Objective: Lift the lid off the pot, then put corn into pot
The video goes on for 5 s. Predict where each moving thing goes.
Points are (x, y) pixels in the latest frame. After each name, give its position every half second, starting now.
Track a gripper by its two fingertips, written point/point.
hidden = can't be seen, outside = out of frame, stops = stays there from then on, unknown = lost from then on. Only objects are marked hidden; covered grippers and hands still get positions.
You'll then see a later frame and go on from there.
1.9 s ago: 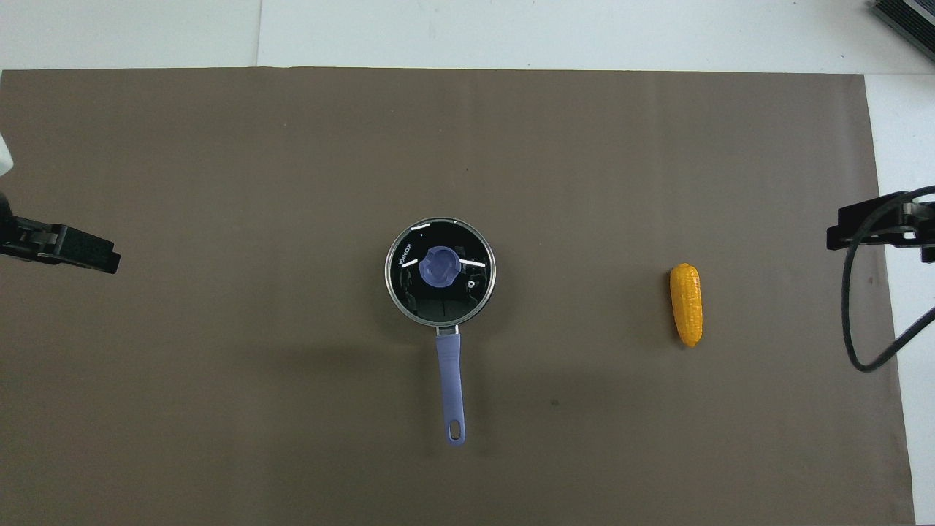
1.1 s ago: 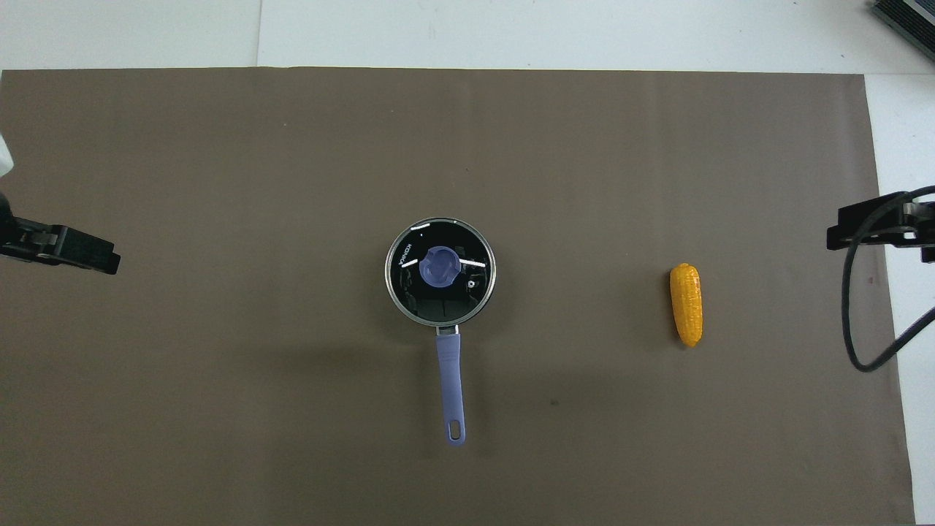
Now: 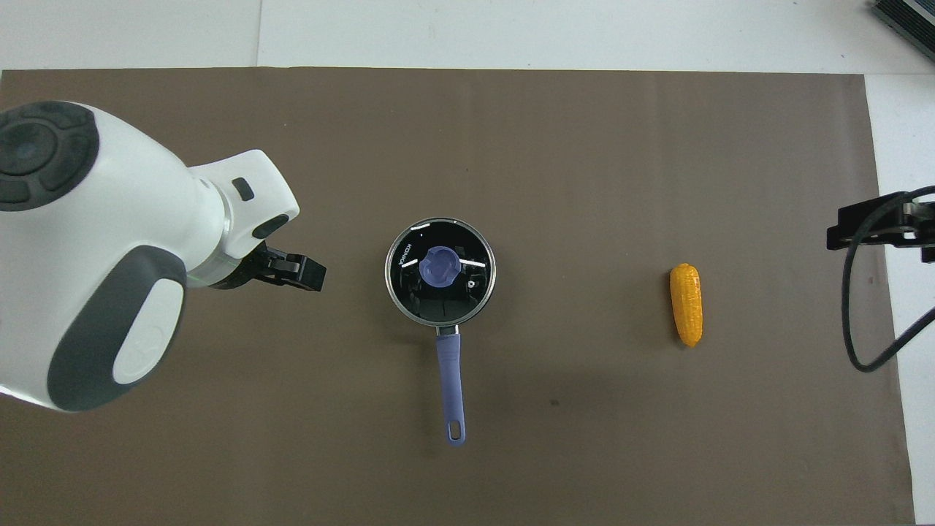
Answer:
glass lid with blue knob: (440, 272) (440, 272) (440, 272) (440, 272) (442, 271) (443, 266) (425, 252) (355, 240) (287, 258) (237, 294) (222, 309)
robot's left gripper: (302, 278)/(232, 264) (414, 270)/(354, 262) (459, 261)/(402, 254) (464, 270)/(408, 264) (457, 268)/(413, 266) (452, 264)/(415, 262) (434, 247)/(395, 247) (359, 228)/(318, 232) (291, 251)/(250, 256) (239, 291)/(200, 296) (210, 306)/(172, 312)
robot's right gripper: (924, 251)/(834, 239) (924, 251)/(835, 239) (926, 251)/(837, 239) (934, 252)/(846, 239) (933, 254)/(845, 240) (923, 272)/(837, 259) (868, 278)/(792, 266) (798, 289)/(736, 291) (755, 290)/(701, 296) (726, 291)/(678, 297) (700, 296)/(680, 299)

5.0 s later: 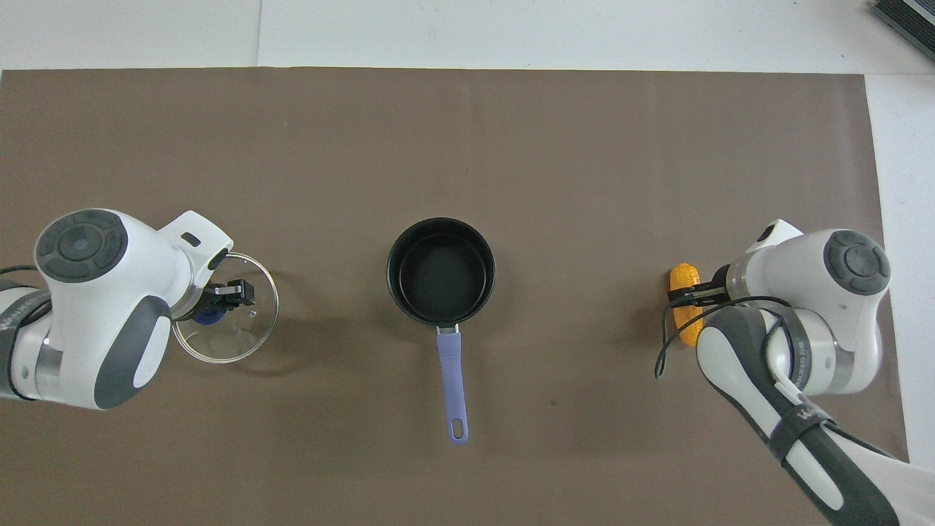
glass lid with blue knob: (225, 308) (194, 317) stops
yellow corn cob: (687, 304) (685, 301) (695, 288) (562, 271) hidden hidden hidden hidden hidden (444, 281) (444, 281)
robot's left gripper: (213, 306)/(175, 311) (198, 313)/(161, 318) (196, 304)/(137, 310) (212, 261)/(150, 267) (193, 248)/(125, 247) (154, 258)/(77, 252) (121, 259)/(38, 252) stops
robot's right gripper: (702, 296)/(680, 299) (700, 291)/(681, 294) (692, 260)/(670, 266) (572, 257)/(548, 262) (483, 255)/(461, 258) (455, 268)/(434, 271) (454, 269)/(434, 272) (457, 272)/(437, 275) (464, 272)/(431, 276) (498, 233)/(452, 235) (653, 187)/(592, 173)

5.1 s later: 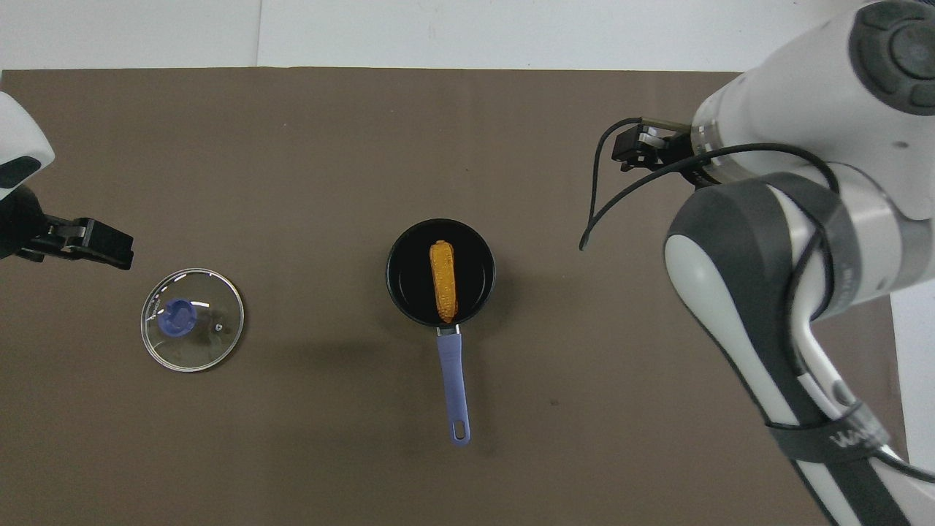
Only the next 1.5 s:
robot's right gripper: (692, 184)/(626, 166) (831, 230)/(755, 206) (880, 246)/(801, 223) (886, 246)/(807, 222)

